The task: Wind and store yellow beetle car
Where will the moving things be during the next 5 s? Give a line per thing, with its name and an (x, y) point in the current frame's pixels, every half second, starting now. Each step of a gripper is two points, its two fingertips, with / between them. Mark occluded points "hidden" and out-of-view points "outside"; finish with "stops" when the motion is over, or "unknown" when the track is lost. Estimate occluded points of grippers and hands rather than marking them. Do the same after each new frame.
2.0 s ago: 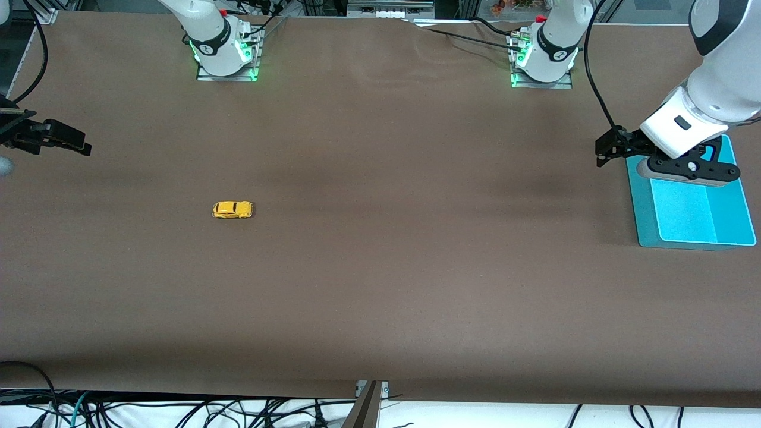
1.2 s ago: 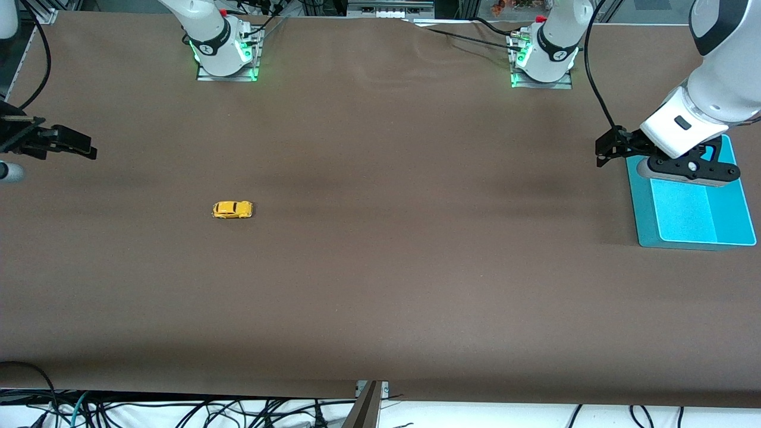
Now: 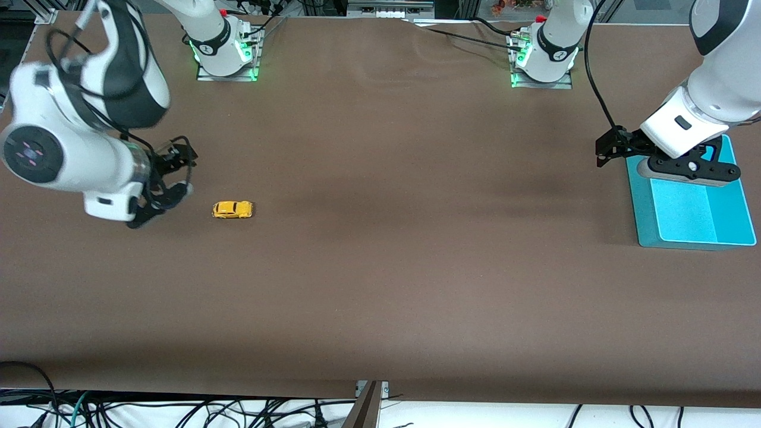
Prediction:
yellow beetle toy car: (233, 209) (233, 209) (233, 209) (233, 209) (233, 209) (233, 212) (232, 213) (216, 216) (182, 220) (212, 217) (298, 208)
robot's right gripper: (156, 185)/(190, 162) (193, 217)/(211, 185) (210, 229)/(219, 197) (220, 230)/(225, 200) (223, 228)/(227, 199) (226, 223)/(227, 206) (227, 220)/(228, 207) (212, 222)/(213, 209) (164, 227)/(166, 215) (162, 230)/(164, 212) (153, 237)/(158, 208)

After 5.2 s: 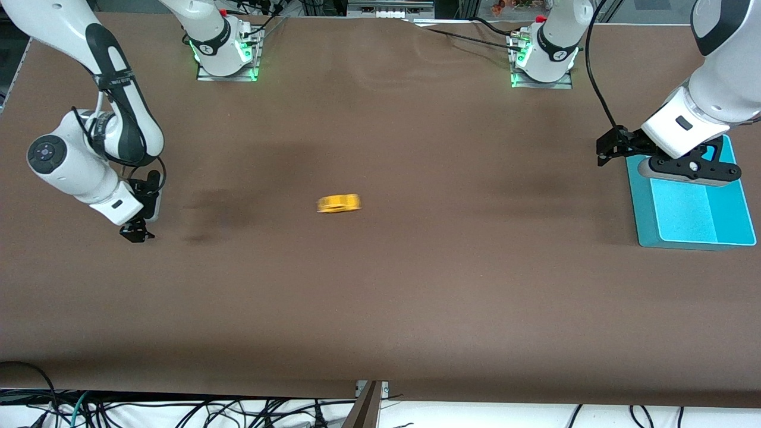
yellow beetle toy car: (339, 203) (522, 183) (588, 174) (603, 172) stops
robot's left gripper: (601, 161)/(648, 167) (601, 161)/(648, 167) (601, 161)/(648, 167) (600, 150)/(645, 159) (594, 132)/(632, 153) (598, 132)/(625, 156) (597, 146)/(616, 172) (598, 156)/(612, 181) (595, 160)/(608, 186) (599, 167)/(605, 181) (593, 170)/(597, 184)
robot's right gripper: (150, 237)/(155, 207) (122, 241)/(141, 209) (115, 228)/(147, 202) (108, 195)/(149, 184) (85, 166)/(131, 159) (55, 159)/(105, 155) (27, 144)/(79, 143) (40, 140)/(88, 139) stops

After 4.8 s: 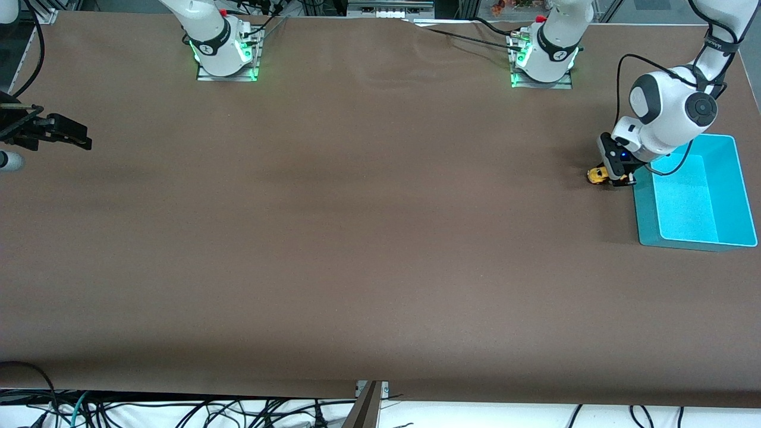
yellow beetle toy car: (606, 175) (592, 176) (648, 176) (686, 169) (683, 165) (673, 167) (671, 169) (671, 169) hidden hidden hidden
robot's left gripper: (601, 168)/(606, 182) (584, 169)/(588, 184) (646, 170)/(649, 187) (697, 156)/(698, 172) (676, 159)/(676, 174) (674, 153)/(675, 176) (721, 147)/(723, 182) (707, 159)/(715, 197) (623, 174)/(639, 209) (593, 172)/(625, 200) (609, 160)/(656, 170)

